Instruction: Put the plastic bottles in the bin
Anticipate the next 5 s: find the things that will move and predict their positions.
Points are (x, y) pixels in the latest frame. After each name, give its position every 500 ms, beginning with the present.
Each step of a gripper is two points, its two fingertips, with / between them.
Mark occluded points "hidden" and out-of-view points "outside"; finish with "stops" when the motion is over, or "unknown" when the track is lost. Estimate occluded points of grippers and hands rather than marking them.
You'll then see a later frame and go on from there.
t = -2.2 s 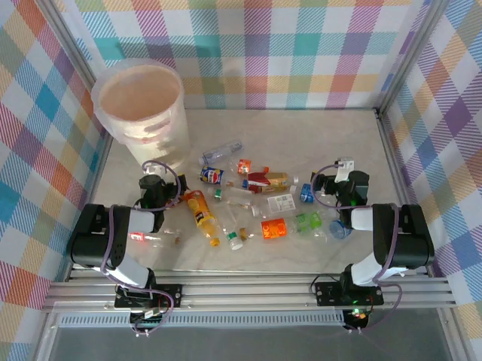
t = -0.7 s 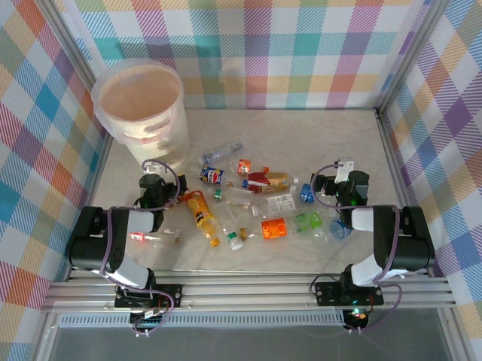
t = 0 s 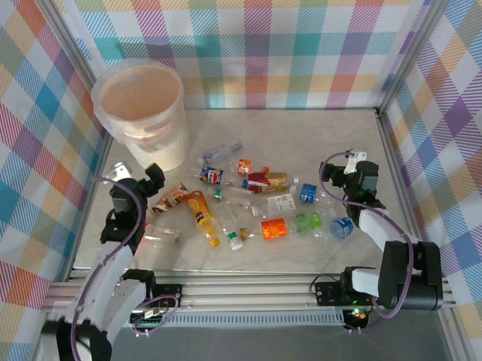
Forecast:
clear bottle with red label and cap: (147, 237) (147, 237) (147, 237) (146, 237) (146, 237) (128, 178) (109, 120) (119, 99) (137, 88) (154, 77) (160, 91)
robot's left gripper: (126, 180)/(151, 166) (129, 231)/(141, 205) (138, 248)/(149, 221) (140, 246)/(149, 223) (143, 240)/(148, 226) (124, 208)/(130, 194) (104, 134)/(113, 120) (109, 59)/(122, 49) (135, 59)/(149, 55) (147, 80)/(161, 78) (154, 94)/(167, 94)

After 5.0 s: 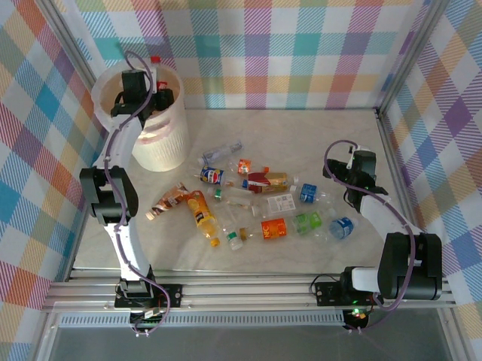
clear bottle with red label and cap: (160, 91) (156, 114) hidden hidden (145, 127) (145, 127) (145, 127) (145, 127) (145, 127) (145, 127) hidden
orange juice bottle with yellow cap: (203, 217) (203, 217) (203, 217) (203, 217) (203, 217) (203, 217) (202, 217) (200, 219) (199, 220) (198, 217) (192, 183)
robot's left gripper: (154, 95)/(167, 95) (151, 100)/(172, 100) (140, 88)/(167, 86) (111, 96)/(141, 84) (156, 171)/(182, 158) (178, 203)/(201, 190) (186, 214)/(206, 204) (190, 218)/(208, 211) (189, 221)/(207, 215) (191, 221)/(203, 217) (192, 193)/(203, 189)
robot's right gripper: (331, 164)/(357, 170) (331, 164)/(357, 170) (331, 164)/(357, 170) (332, 162)/(358, 168) (322, 157)/(348, 163) (310, 168)/(337, 174) (312, 168)/(340, 174) stops

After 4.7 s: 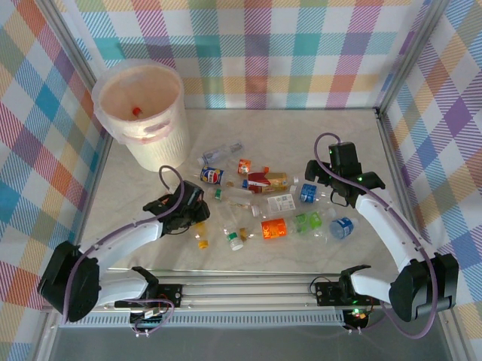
orange juice bottle with yellow cap: (197, 215) (189, 161) (181, 107) (166, 91) (151, 75) hidden hidden hidden hidden hidden hidden
robot's left gripper: (191, 215)/(203, 210) (194, 169)/(205, 166) (175, 105)/(187, 100) (139, 71)/(151, 66) (137, 64)/(151, 63) (143, 87)/(157, 88) (140, 96)/(159, 98) (141, 94)/(162, 96) (126, 69)/(153, 71) (148, 105)/(180, 116) (163, 167)/(191, 178)

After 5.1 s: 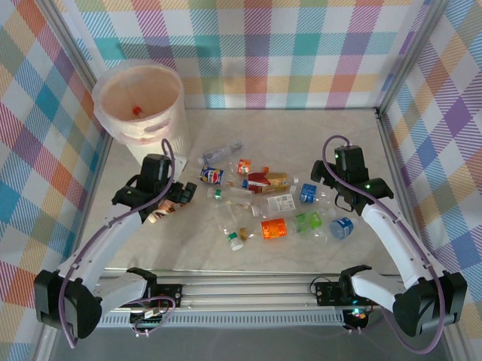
brown coffee bottle: (170, 202) (170, 202) (172, 205) (172, 205) (173, 205) (177, 179) (176, 141) (172, 91) (163, 65) (153, 77) hidden
robot's left gripper: (163, 173)/(190, 185) (167, 190)/(189, 205) (162, 192)/(184, 206) (169, 196)/(184, 207) (172, 196)/(184, 205) (176, 169)/(190, 177) (174, 136)/(190, 140) (167, 76)/(185, 78) (146, 53)/(163, 52) (136, 74)/(151, 71) (141, 85)/(155, 82)

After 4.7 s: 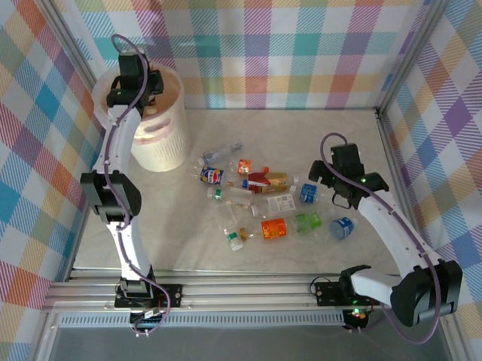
robot's left gripper: (139, 80)/(153, 78) (143, 92)/(156, 89) (148, 104)/(162, 101) (146, 110)/(166, 106) (142, 109)/(167, 102) (120, 79)/(149, 68) (137, 109)/(166, 99) (179, 174)/(206, 167) (202, 211)/(229, 207) (210, 218)/(236, 215) (210, 221)/(236, 218)
robot's right gripper: (318, 171)/(345, 180) (316, 173)/(343, 182) (315, 173)/(342, 182) (313, 174)/(341, 182) (313, 174)/(341, 182) (313, 172)/(341, 181) (314, 173)/(342, 182) (314, 176)/(341, 185) stops

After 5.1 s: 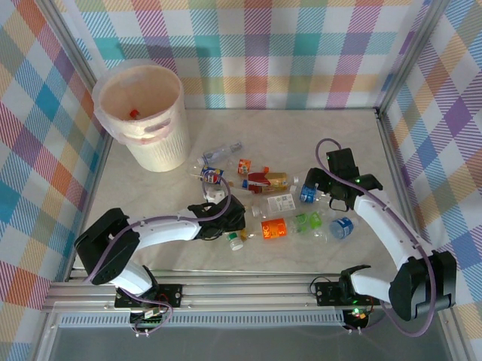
clear bottle with green neck band: (227, 225) (219, 225) (210, 225) (201, 217) (193, 177) (167, 112) (147, 77) (144, 79) (146, 88) (147, 96) hidden
robot's left gripper: (211, 221)/(237, 218) (206, 222)/(231, 216) (202, 222)/(219, 216) (191, 215)/(206, 211) (188, 168)/(204, 165) (159, 98)/(176, 93) (134, 66)/(150, 59) (135, 72)/(150, 67) (144, 91)/(157, 86) (146, 101)/(161, 96) (145, 108)/(166, 101)

